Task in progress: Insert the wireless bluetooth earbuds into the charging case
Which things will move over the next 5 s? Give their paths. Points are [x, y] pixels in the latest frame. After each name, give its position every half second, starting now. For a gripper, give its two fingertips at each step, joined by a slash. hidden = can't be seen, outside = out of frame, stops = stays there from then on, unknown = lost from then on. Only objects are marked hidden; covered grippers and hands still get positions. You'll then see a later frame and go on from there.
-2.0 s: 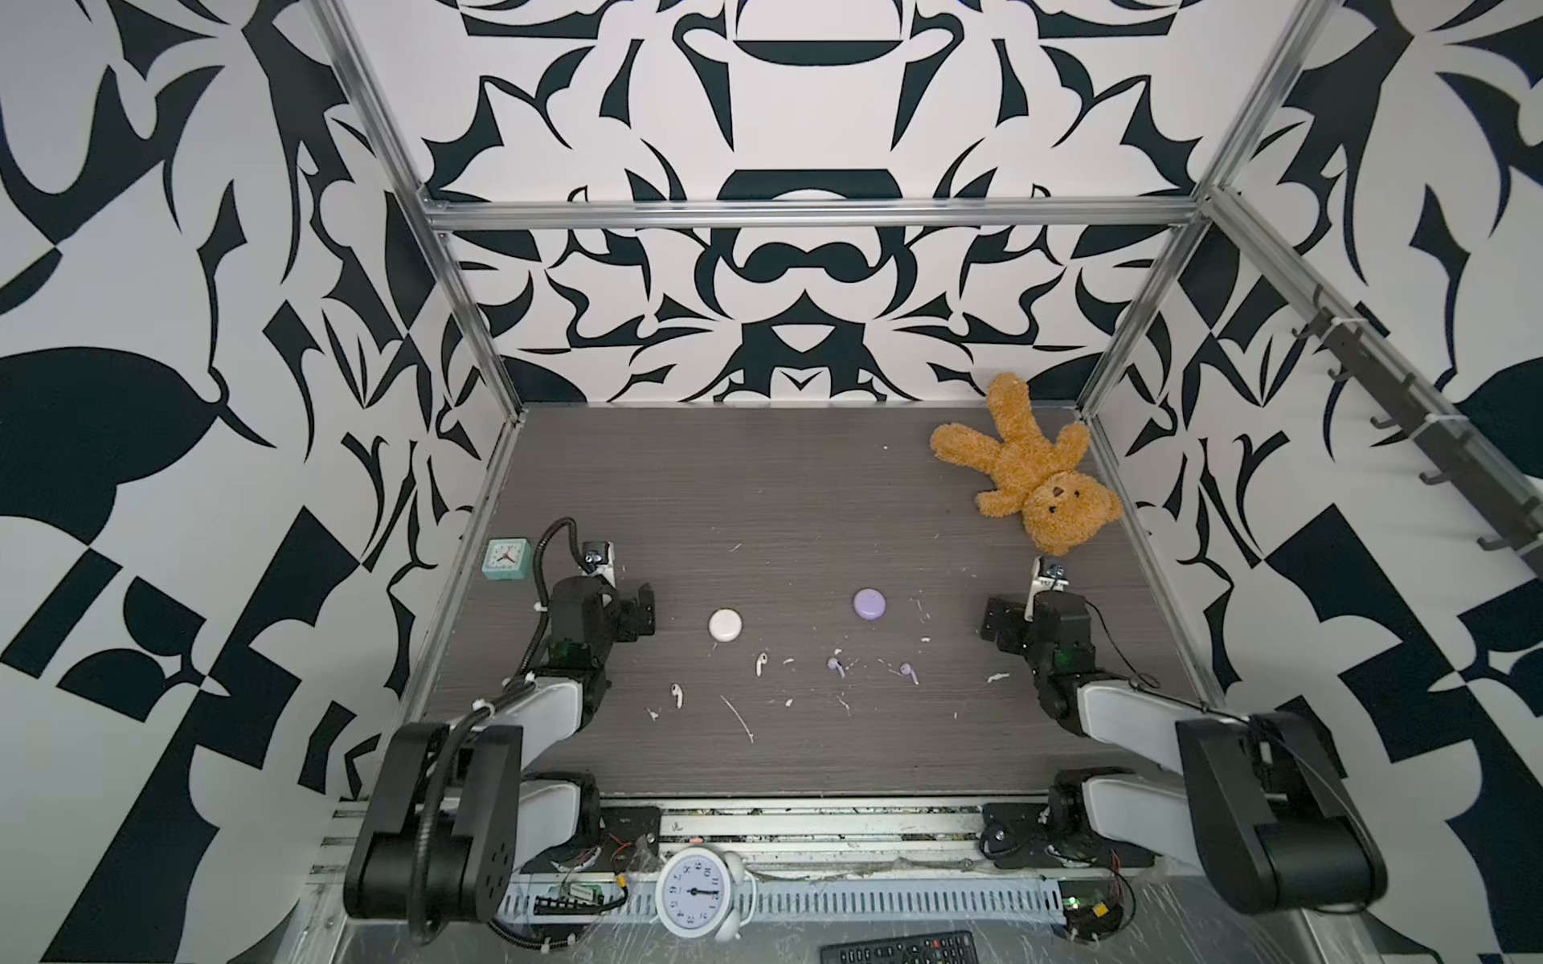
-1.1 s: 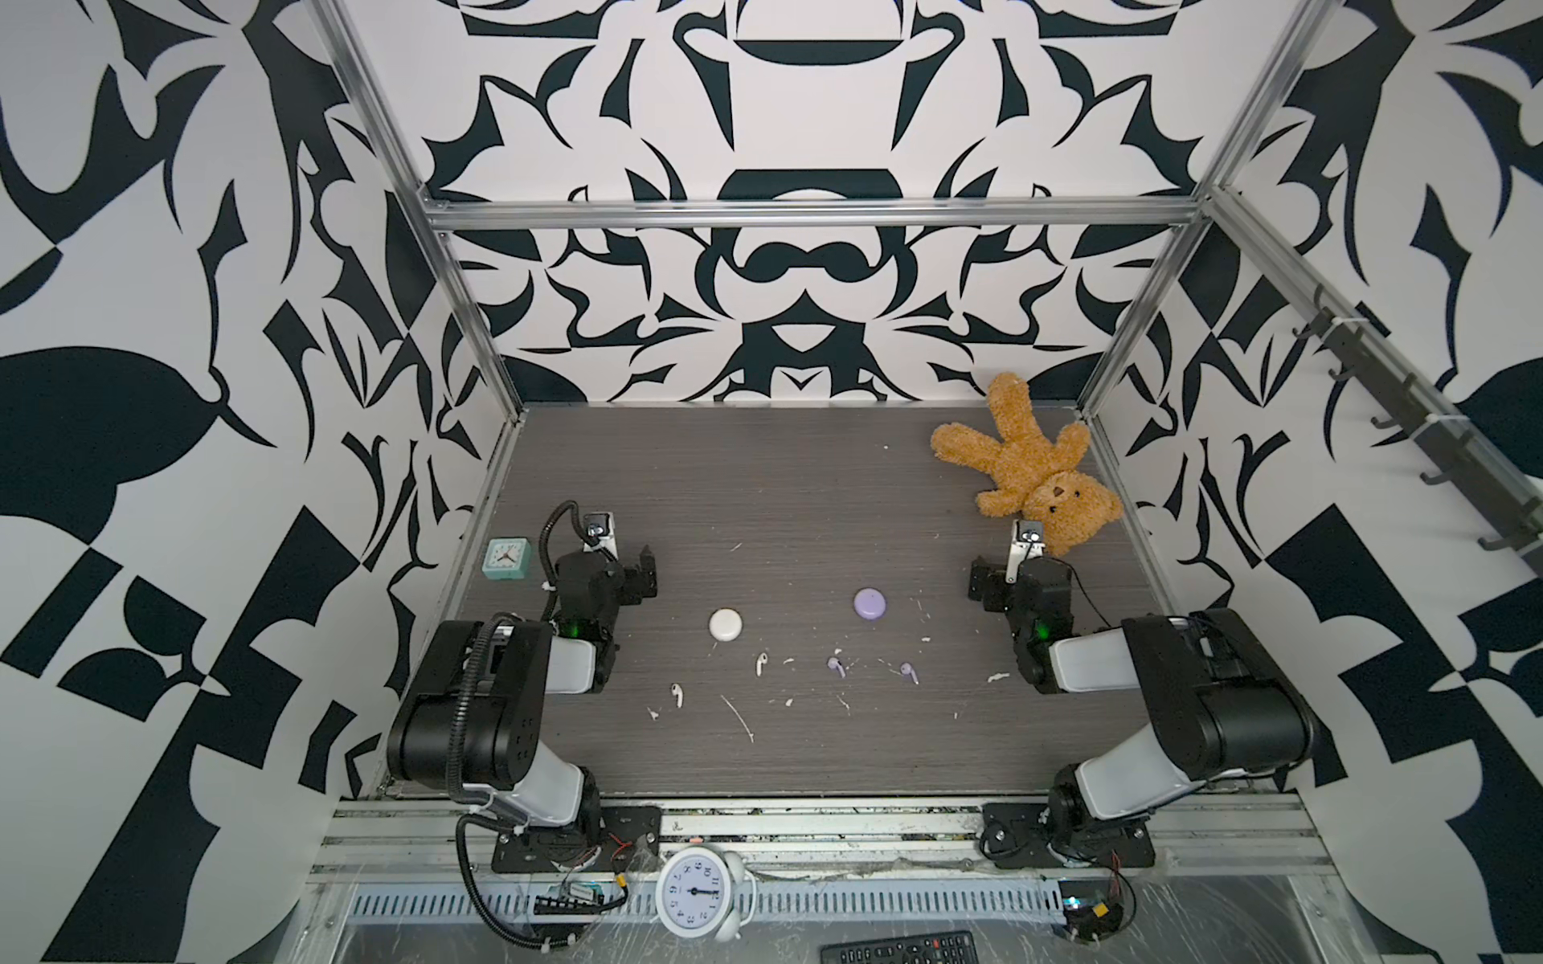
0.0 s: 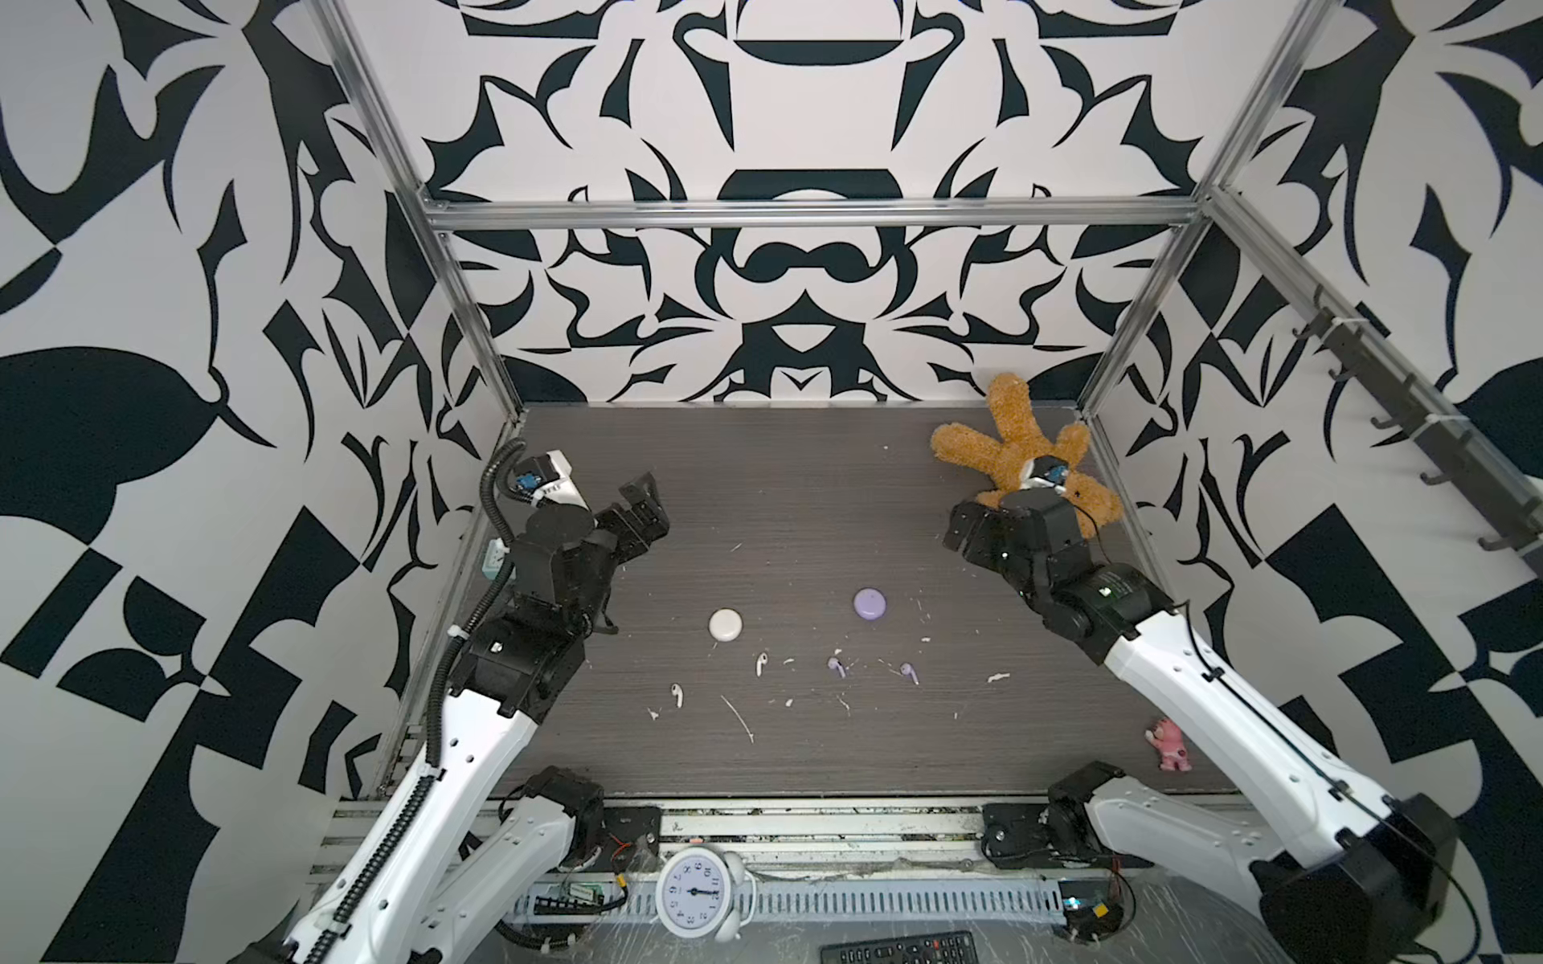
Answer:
robot's left gripper: [588, 508]/[649, 478] [611, 583]/[677, 565] [675, 628]/[734, 610] [696, 623]/[758, 615] [692, 630]/[753, 624] [693, 633]/[752, 627] [692, 631]/[751, 626] [691, 630]/[745, 626] [700, 632]/[744, 628] stops
robot's right gripper: [958, 510]/[1022, 534] [871, 572]/[937, 576] [866, 570]/[932, 575] [878, 568]/[944, 572] [882, 571]/[949, 575] [884, 574]/[951, 578] stops

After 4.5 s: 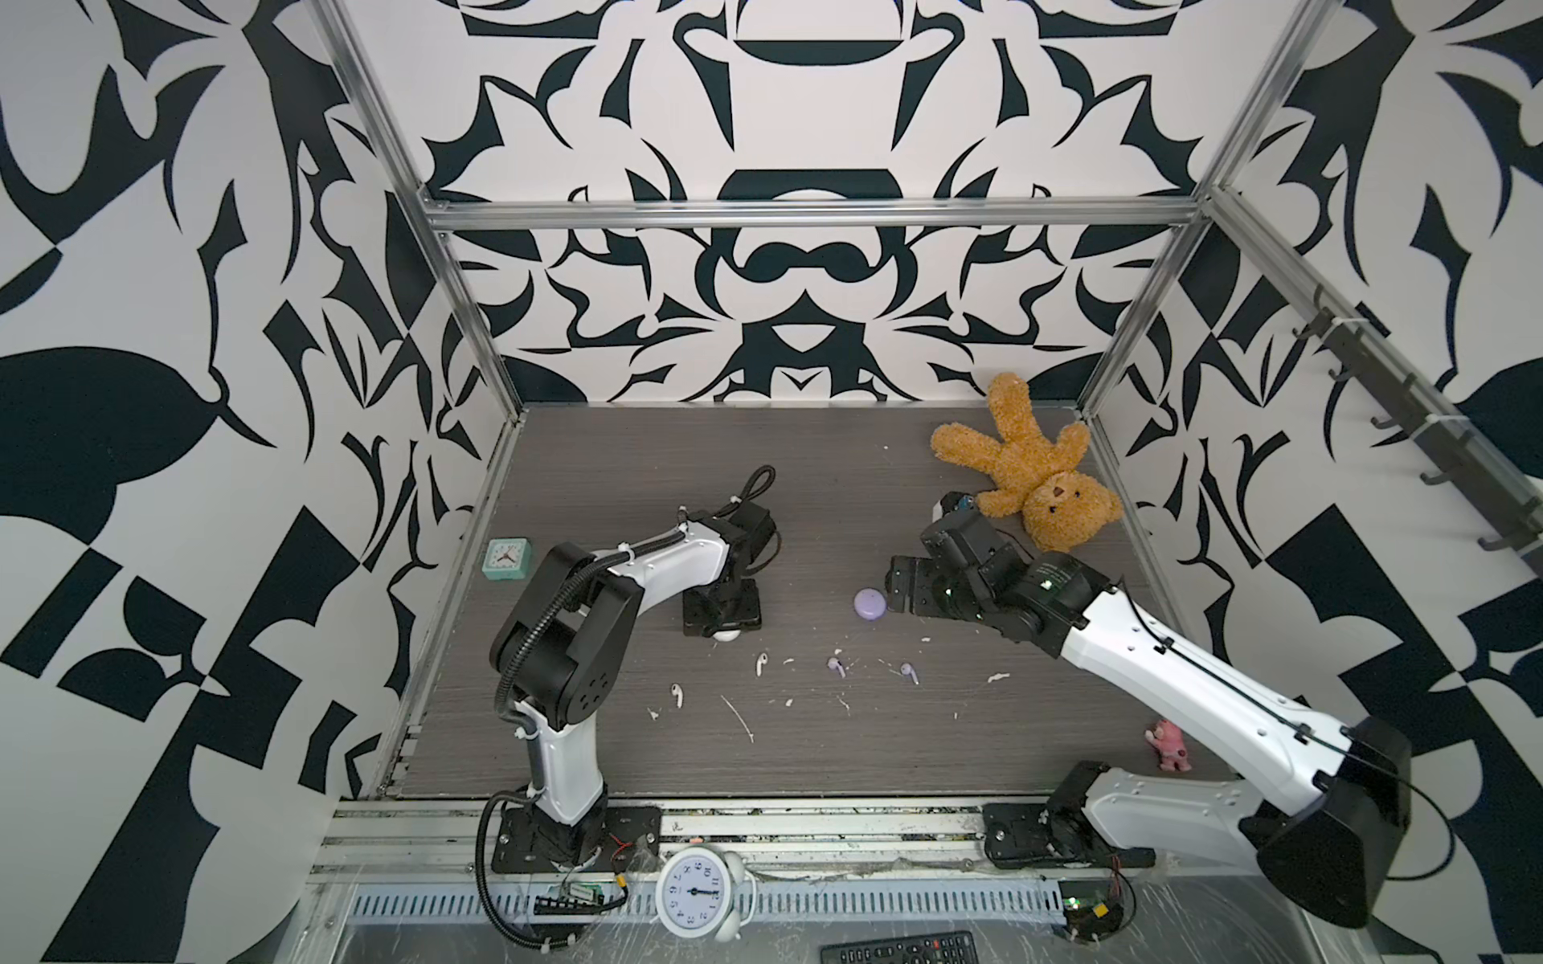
white round charging case: [726, 624] [726, 624] [727, 624] [728, 624] hidden hidden hidden [768, 641] stops
robot's left gripper: [704, 632]/[745, 629] [710, 631]/[747, 628] [713, 631]/[746, 628] [714, 630]/[746, 628] [720, 629]/[752, 628] [741, 623]/[774, 632] [746, 628]/[773, 650] [760, 633]/[782, 663] stops
robot's right gripper: [888, 581]/[954, 588] [887, 582]/[953, 590] [884, 583]/[950, 591] [873, 586]/[936, 594] [853, 598]/[914, 600] [849, 588]/[902, 594] [828, 585]/[868, 590] [802, 601]/[829, 604] [779, 629]/[800, 629] [771, 638]/[787, 637] [766, 643]/[776, 642]

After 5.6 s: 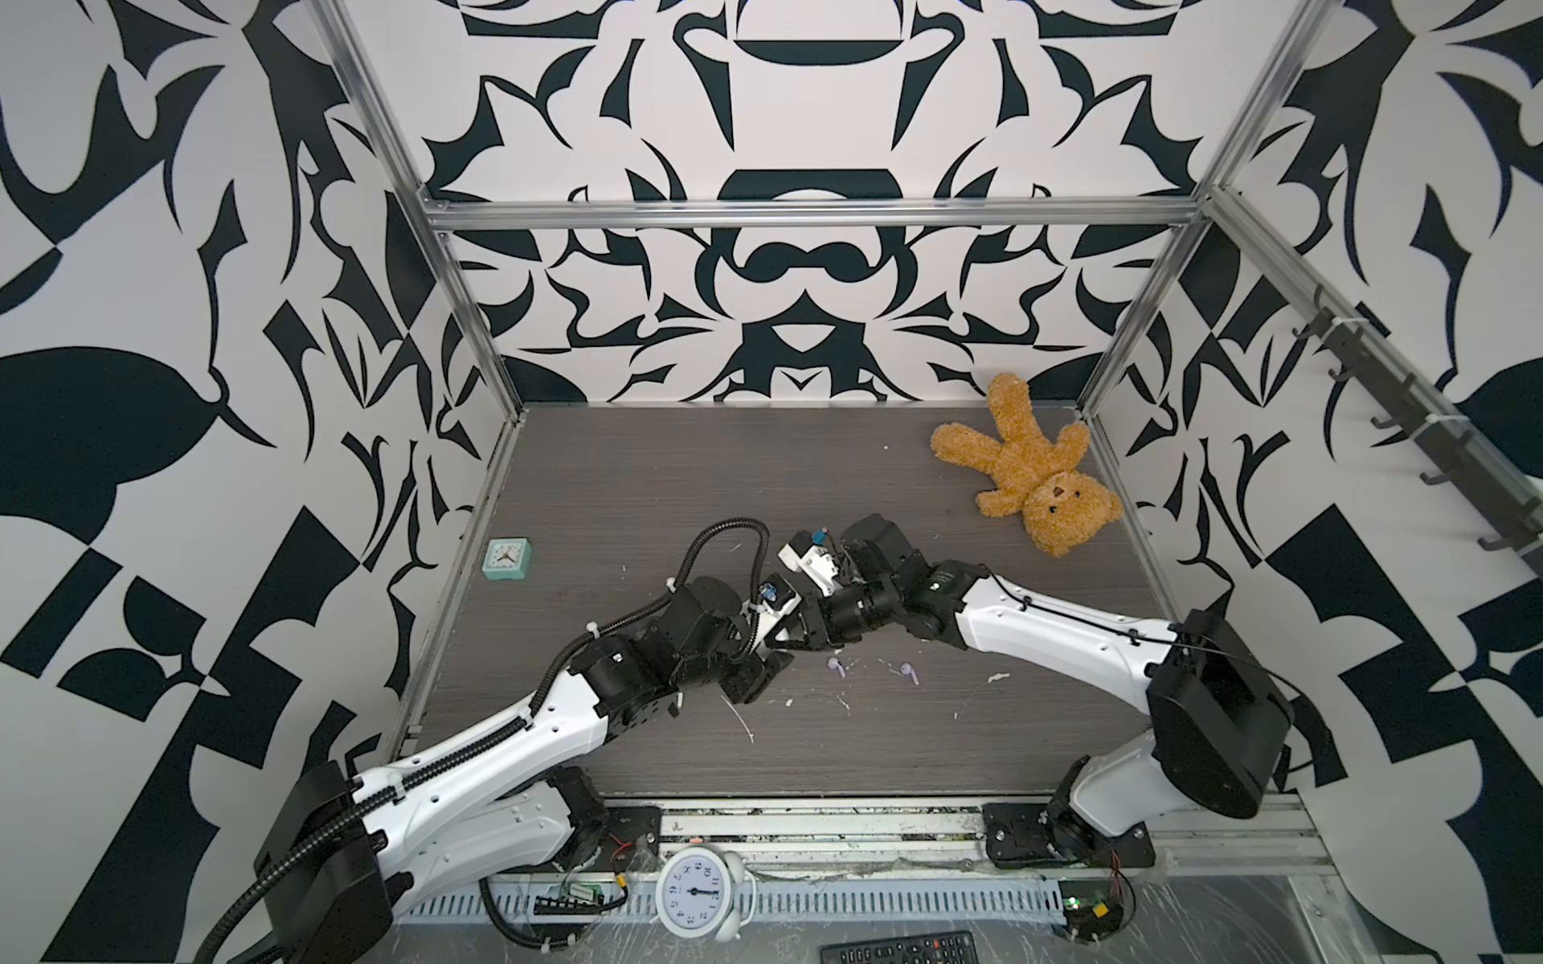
white round charging case: [774, 639] [794, 631] [815, 643] [815, 657] [813, 660] [810, 659] [808, 659] [798, 649] [783, 632] stops
robot's left gripper: [762, 623]/[791, 660] [759, 597]/[803, 657] [765, 634]/[787, 685] [794, 662]/[802, 684] [803, 666]/[806, 677] [805, 669]/[807, 675] [806, 670]/[807, 676] [805, 662]/[808, 668] [778, 625]/[784, 637] [769, 625]/[775, 640] [777, 635]/[782, 649]
robot's right gripper: [766, 643]/[775, 642] [797, 629]/[804, 625] [820, 651]/[823, 643] [818, 665]/[819, 656] [812, 666]/[812, 657] [807, 666]/[808, 658] [808, 667]/[809, 658] [811, 675]/[813, 645] [817, 654]/[833, 603] [791, 659]/[821, 585] [788, 644]/[824, 568]

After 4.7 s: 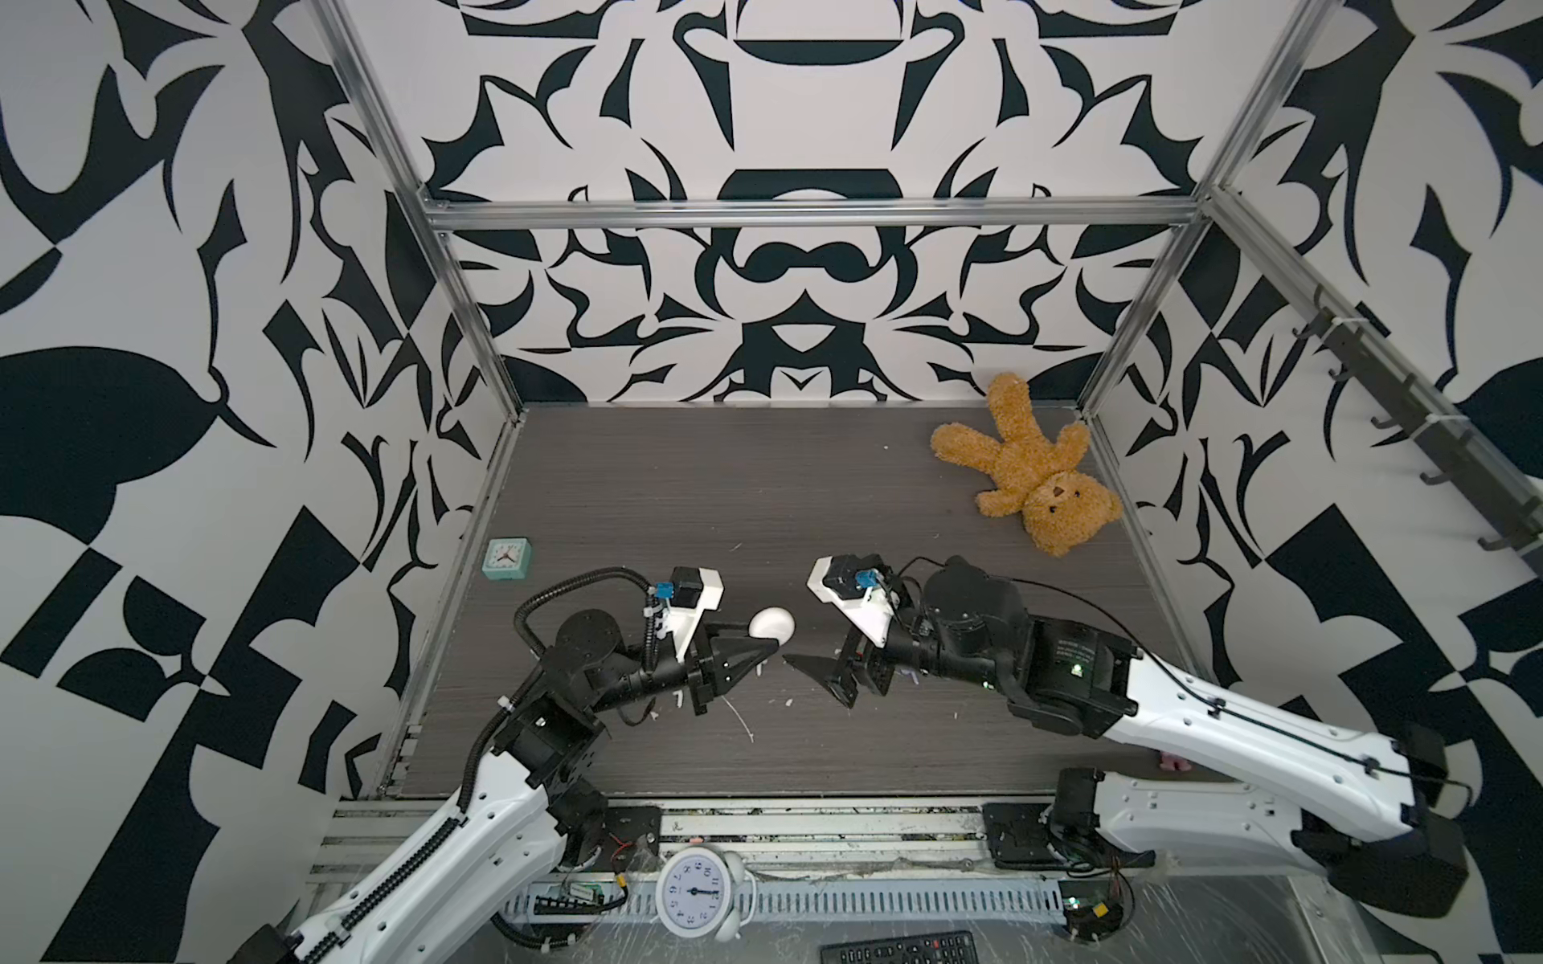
white round charging case: [771, 627] [771, 633] [772, 636] [774, 635] [774, 635] [767, 630] [739, 621] [710, 614] stops
robot's left gripper: [772, 630]/[777, 643] [770, 634]/[776, 649] [773, 637]/[779, 651] [774, 637]/[780, 651] [775, 640]/[781, 655] [774, 640]/[779, 656] [747, 624]/[755, 640] [700, 612]/[712, 626] stops
robot's right gripper: [787, 654]/[820, 578] [788, 645]/[824, 568] [779, 647]/[815, 572] [781, 633]/[821, 562] [784, 622]/[829, 553] [792, 615]/[842, 548] [814, 553]/[882, 512] [793, 574]/[846, 558] [767, 636]/[803, 631] [758, 654]/[780, 650] [756, 653]/[771, 650]

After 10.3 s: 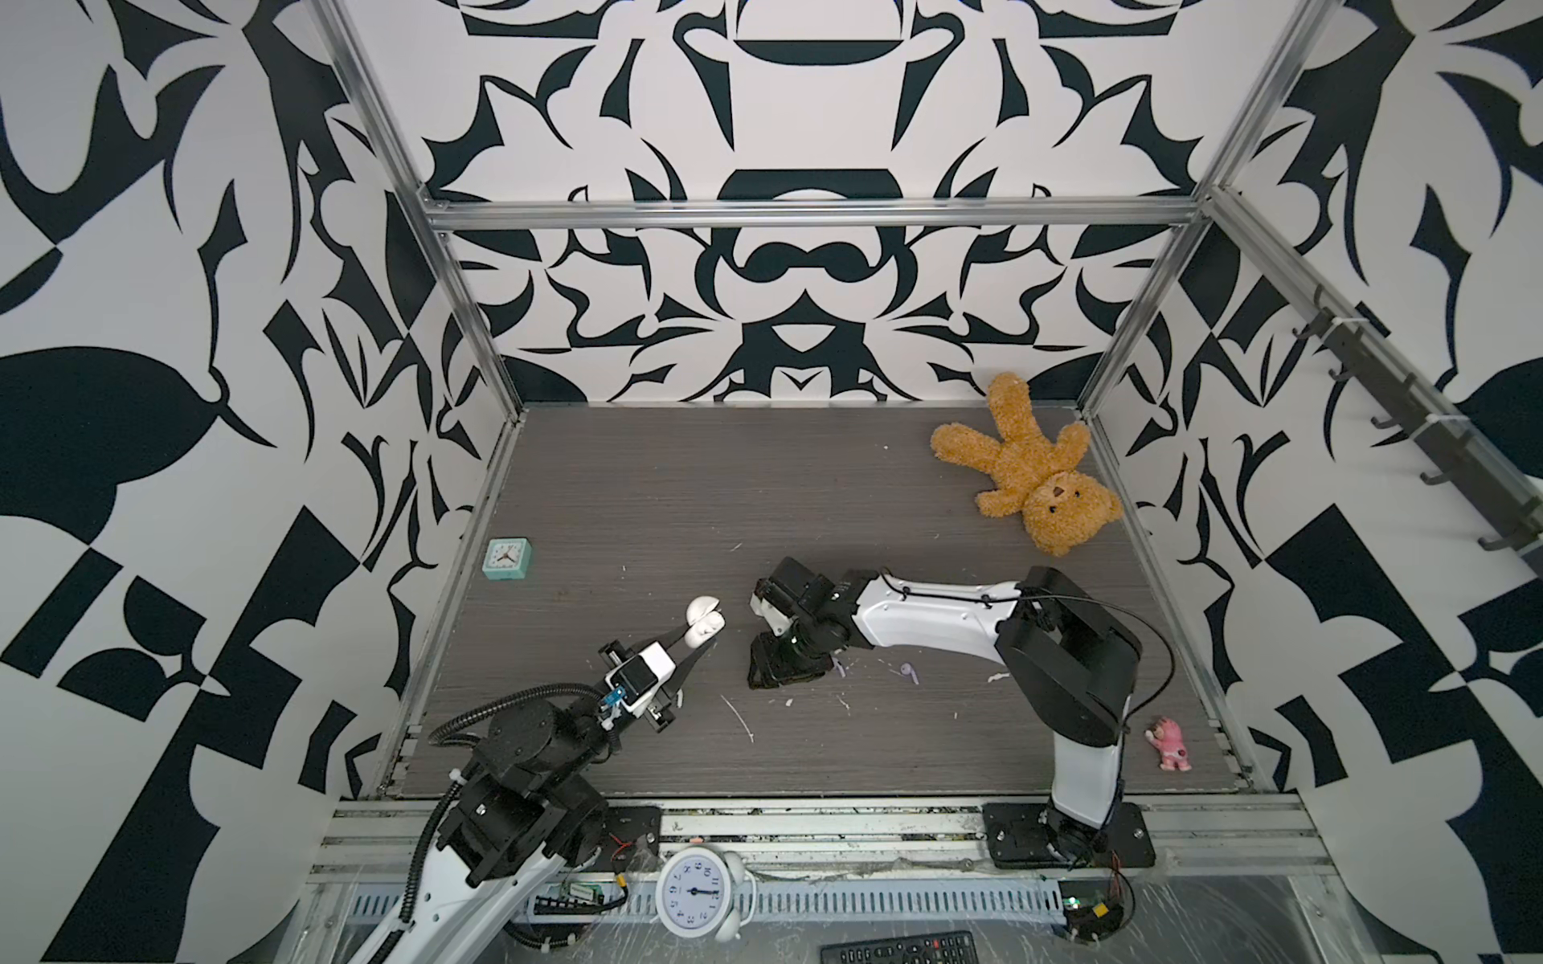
robot's right gripper: [750, 685]/[777, 680] [764, 674]/[798, 666] [758, 661]/[791, 653] [760, 661]/[785, 655] [762, 662]/[782, 657] [761, 665]/[778, 660] [762, 664]/[775, 661] [762, 665]/[776, 661] [763, 664]/[774, 662] [756, 654]/[767, 652] [759, 633]/[771, 631]

